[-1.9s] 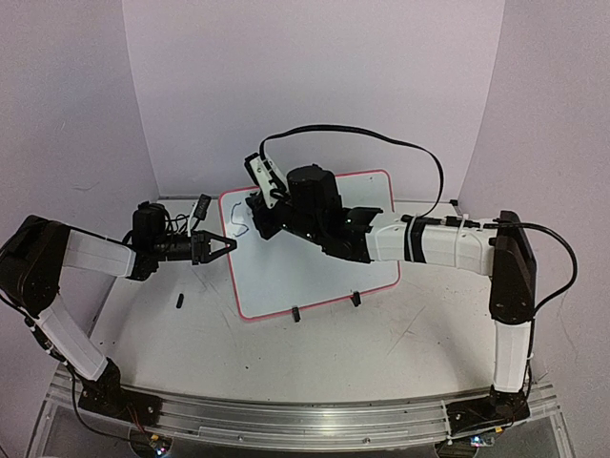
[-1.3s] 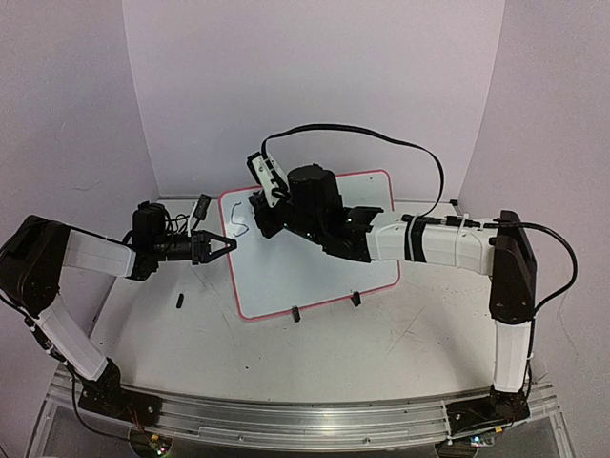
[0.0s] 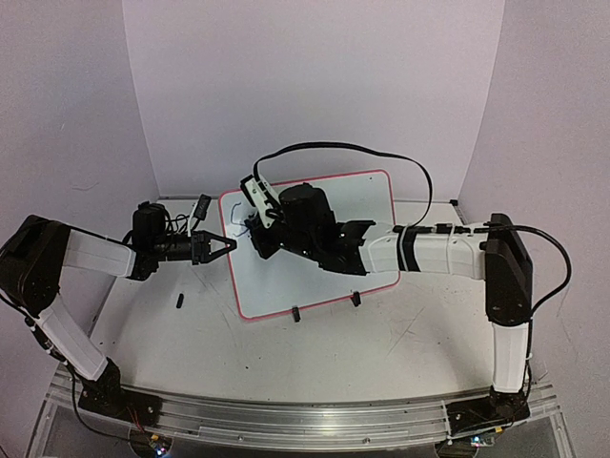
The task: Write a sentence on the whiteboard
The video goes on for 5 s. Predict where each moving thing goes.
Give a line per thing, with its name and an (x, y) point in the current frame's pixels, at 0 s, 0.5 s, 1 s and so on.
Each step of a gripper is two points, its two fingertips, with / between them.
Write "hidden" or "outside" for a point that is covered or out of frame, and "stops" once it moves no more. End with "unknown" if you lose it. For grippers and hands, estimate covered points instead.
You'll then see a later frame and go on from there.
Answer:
marker pen: (249, 224) (249, 223) (252, 214) (258, 213) (263, 215) (263, 217) (263, 213) (264, 203) (263, 213) stops
robot's right gripper: (249, 221)/(252, 219) (249, 222)/(252, 220) (253, 209)/(256, 207) (259, 209)/(262, 207) (264, 214)/(267, 212) (264, 214)/(267, 213) (264, 215)/(267, 213) (264, 193)/(267, 191) (263, 217)/(266, 215) (264, 210)/(267, 208) (261, 202)/(264, 200)

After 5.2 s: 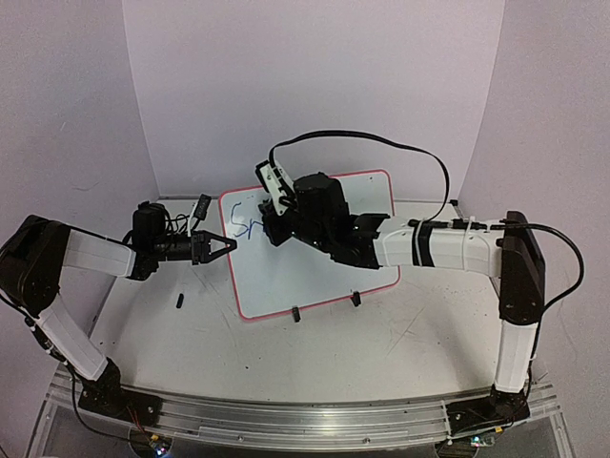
robot's right gripper: (262, 207)/(265, 205) (264, 213)/(267, 211) (265, 204)/(268, 202) (262, 206)/(265, 204) (263, 208)/(266, 206) (263, 211)/(266, 210) (264, 206)/(267, 204) (265, 205)/(268, 204) (267, 206)/(271, 204) (270, 210)/(274, 208) (272, 215)/(275, 213)

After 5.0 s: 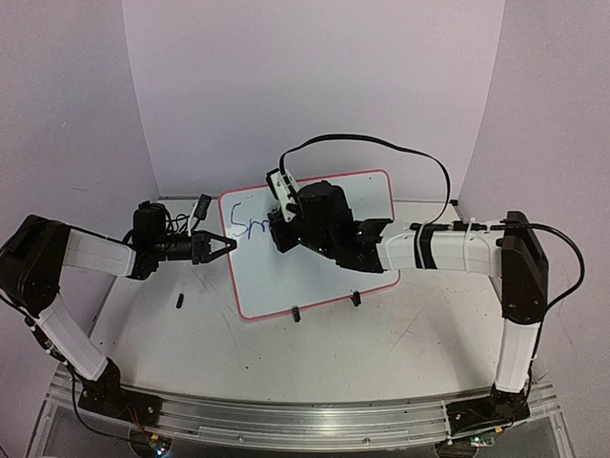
marker pen: (271, 217) (274, 212) (279, 198) (277, 193) (274, 193) (275, 192) (276, 196) (276, 201) (278, 204) (276, 208) (275, 209)
robot's right gripper: (272, 215)/(275, 214) (273, 216)/(276, 214) (281, 193)/(284, 192) (275, 193)/(278, 192) (273, 187)/(277, 185) (276, 189)/(279, 188) (276, 192)/(279, 190) (277, 201)/(281, 199) (278, 203)/(282, 202) stops

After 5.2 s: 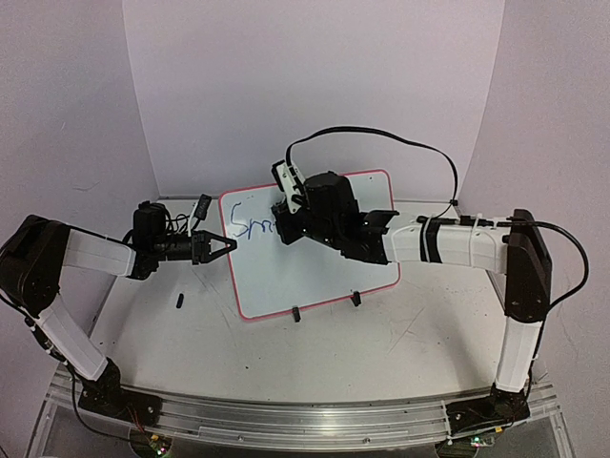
marker pen: (274, 210) (274, 218) (282, 197) (286, 191) (288, 195) (286, 193) (283, 190) (281, 189) (280, 192) (279, 199) (277, 211)
robot's right gripper: (275, 209)/(278, 207) (275, 217)/(278, 215) (281, 196)/(285, 194) (295, 181)/(298, 180) (290, 192)/(293, 190) (282, 183)/(285, 181) (280, 187)/(283, 185) (281, 187)/(284, 185) (280, 189)/(283, 187) (279, 196)/(282, 194) (278, 209)/(281, 207)

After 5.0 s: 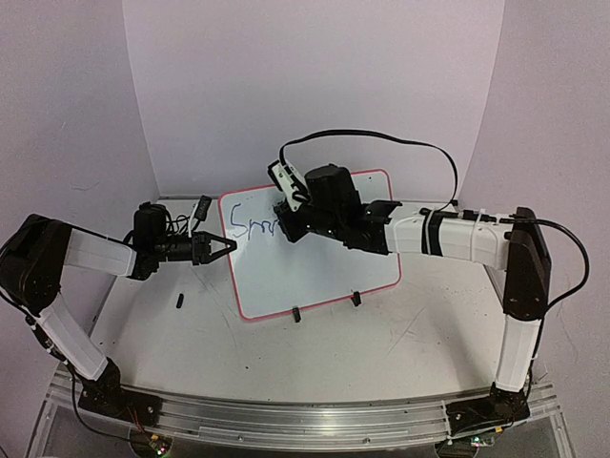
marker pen: (277, 211) (280, 216) (284, 206) (288, 197) (288, 201) (287, 204) (287, 206) (289, 206) (292, 207) stops
robot's right gripper: (278, 209)/(281, 207) (281, 215)/(284, 213) (285, 204)/(289, 202) (292, 193)/(295, 192) (289, 200)/(292, 198) (288, 204)/(291, 202) (288, 205)/(291, 203) (290, 205)/(293, 204) (294, 206)/(297, 204) stops

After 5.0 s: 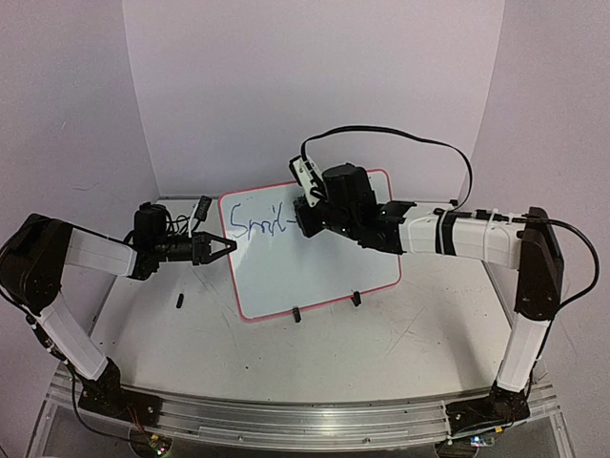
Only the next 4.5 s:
marker pen: (296, 205) (297, 195) (289, 201) (287, 206) (286, 212) (291, 214) (299, 210) (308, 202) stops
robot's right gripper: (298, 203)/(301, 201) (298, 193)/(301, 192) (289, 198)/(293, 196) (287, 202)/(290, 200) (288, 212)/(291, 210) (292, 214)/(295, 213) (301, 205)/(304, 203) (310, 197)/(313, 195) (310, 200)/(313, 198) (308, 205)/(311, 203)

